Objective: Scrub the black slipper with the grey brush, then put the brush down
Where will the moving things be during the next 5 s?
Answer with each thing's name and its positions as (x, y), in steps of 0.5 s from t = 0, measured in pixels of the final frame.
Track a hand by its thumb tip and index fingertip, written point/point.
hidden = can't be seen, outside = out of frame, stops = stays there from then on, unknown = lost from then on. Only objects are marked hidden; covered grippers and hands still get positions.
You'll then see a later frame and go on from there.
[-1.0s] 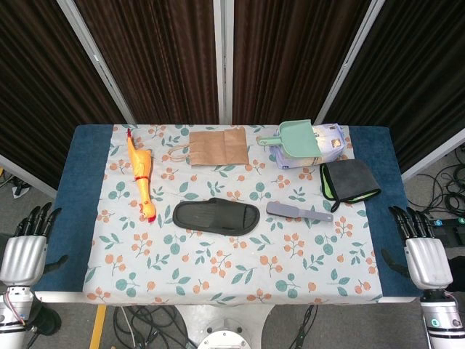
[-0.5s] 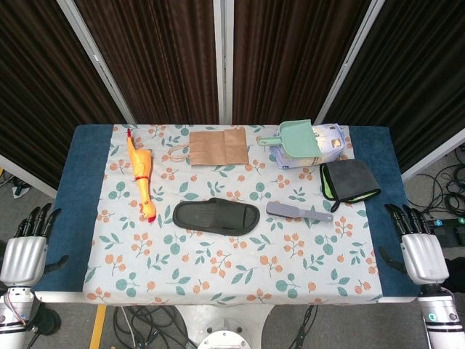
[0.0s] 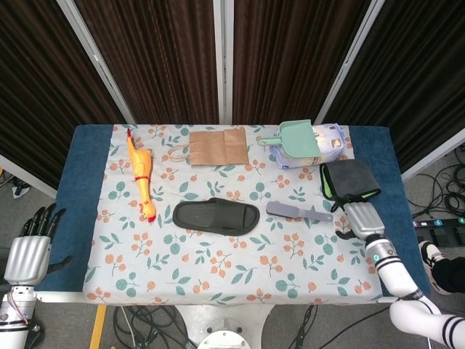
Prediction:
grey brush: (299, 212) (299, 212) (299, 213) (298, 214) (294, 214) (291, 200) (286, 197) (272, 200) (260, 208) (250, 212) (258, 211)
left robot hand: (71, 257)/(65, 209) (69, 258)/(62, 210) (66, 259)/(58, 211) (63, 259)/(54, 211) (66, 258)/(58, 210) (114, 238)/(117, 192) (174, 231)/(193, 189) (197, 232)/(216, 194) (200, 232)/(217, 199) stops
right robot hand: (336, 232)/(331, 211) (316, 228)/(310, 207) (314, 230)/(310, 211) (307, 233)/(306, 213) (300, 225)/(301, 214) (302, 213)/(299, 203) (300, 209)/(297, 198) (288, 210)/(283, 200) (276, 217)/(270, 206) (266, 219)/(259, 208) (275, 219)/(267, 207)

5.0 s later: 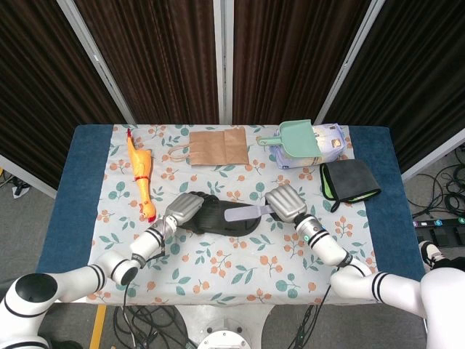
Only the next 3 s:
grey brush: (258, 211) (256, 214) (254, 213) (267, 208) (295, 205) (296, 210) (295, 212)
left robot hand: (202, 232)/(218, 199) (202, 233)/(217, 200) (203, 233)/(219, 200) (201, 233)/(217, 200) (201, 230)/(222, 191) (162, 218)/(175, 172) (93, 231)/(90, 182)
right robot hand: (275, 219)/(267, 207) (273, 221)/(264, 210) (270, 220)/(262, 208) (283, 215)/(275, 204) (312, 216)/(305, 201) (312, 219)/(301, 184) (357, 225)/(355, 183)

